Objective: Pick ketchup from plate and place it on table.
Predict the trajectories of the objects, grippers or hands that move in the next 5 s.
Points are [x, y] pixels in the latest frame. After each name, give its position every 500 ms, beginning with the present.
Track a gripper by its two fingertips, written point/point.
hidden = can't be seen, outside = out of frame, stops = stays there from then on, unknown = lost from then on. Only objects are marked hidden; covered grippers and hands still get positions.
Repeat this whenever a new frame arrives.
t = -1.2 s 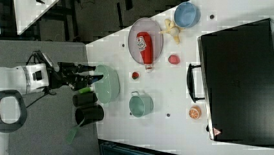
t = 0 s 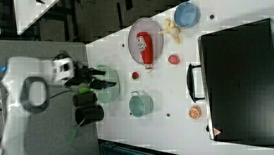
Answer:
red ketchup bottle: [146, 50] [146, 50] [146, 50] [146, 49] [145, 49] [144, 47] [135, 48] [119, 53] [109, 59] [128, 71] [147, 83]
robot gripper: [105, 73]/[116, 84] [125, 65]/[133, 71] [143, 57]/[149, 59] [144, 53]/[150, 53] [144, 50]/[151, 48] [144, 48]/[151, 46] [135, 50]/[143, 48] [120, 54]/[129, 54] [110, 60]/[119, 61] [127, 71]/[137, 74] [145, 83]/[155, 87]

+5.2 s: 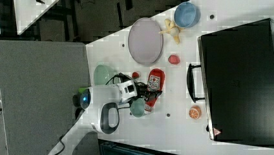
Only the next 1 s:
red ketchup bottle: [154, 88] [160, 91] [165, 93]
robot gripper: [152, 88]/[162, 92] [148, 85]/[159, 92] [144, 82]/[157, 91]

